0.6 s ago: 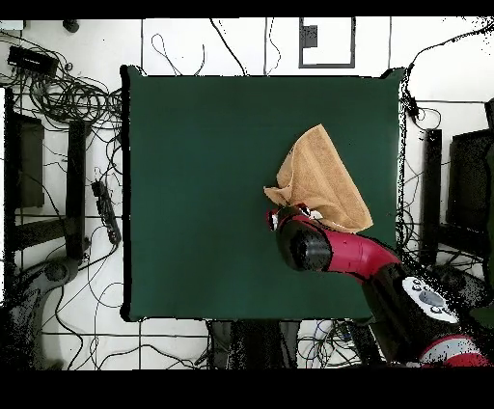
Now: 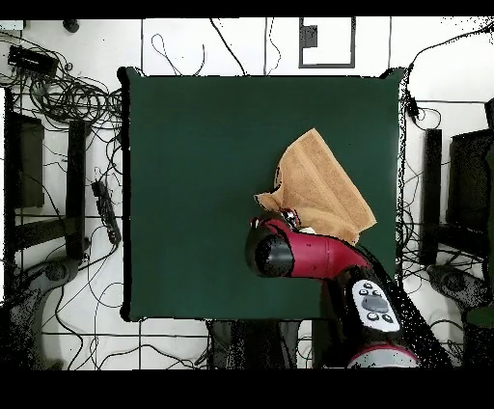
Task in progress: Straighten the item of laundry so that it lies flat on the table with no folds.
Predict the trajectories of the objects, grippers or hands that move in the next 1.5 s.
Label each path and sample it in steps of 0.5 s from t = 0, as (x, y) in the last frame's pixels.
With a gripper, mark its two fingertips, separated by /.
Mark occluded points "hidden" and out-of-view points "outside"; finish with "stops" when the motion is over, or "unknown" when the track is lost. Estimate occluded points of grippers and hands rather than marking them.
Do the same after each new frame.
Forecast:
gripper: (279, 212)/(279, 212) (289, 210)/(289, 210) (297, 212)/(297, 212) (301, 214)/(301, 214)

